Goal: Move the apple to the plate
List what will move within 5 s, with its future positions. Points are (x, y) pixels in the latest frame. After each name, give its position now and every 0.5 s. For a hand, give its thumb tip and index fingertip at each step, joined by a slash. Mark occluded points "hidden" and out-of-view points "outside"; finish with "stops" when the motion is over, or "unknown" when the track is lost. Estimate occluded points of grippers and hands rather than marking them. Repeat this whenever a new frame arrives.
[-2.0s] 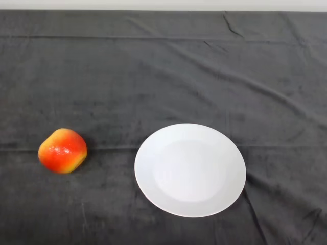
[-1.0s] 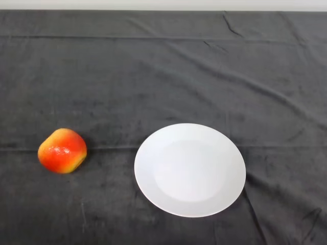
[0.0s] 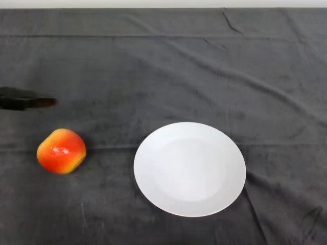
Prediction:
red and yellow apple: (62, 151) (59, 153) (66, 157) (58, 163) (38, 179) (38, 180) (44, 176) (45, 173) (123, 145) (184, 131) (194, 153)
black robot hand: (56, 102)/(0, 20) (105, 132)/(64, 40) (120, 157)/(97, 70) (107, 172)/(100, 83) (86, 185)/(86, 88) (78, 204)/(81, 106) (75, 195)/(86, 139) (75, 191)/(90, 162) (152, 161)/(162, 133) (209, 157)/(223, 128) (215, 179)/(231, 153)

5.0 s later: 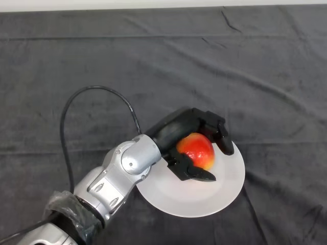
red and yellow apple: (194, 153) (195, 150) (195, 149) (203, 146) (208, 146) (198, 150) (206, 149) (198, 150) (206, 151) (200, 149) (202, 150)
black robot hand: (215, 179)/(231, 153) (212, 184)/(240, 128) (200, 184)/(223, 90) (155, 109)/(136, 0) (82, 62)/(13, 0) outside outside outside outside outside outside

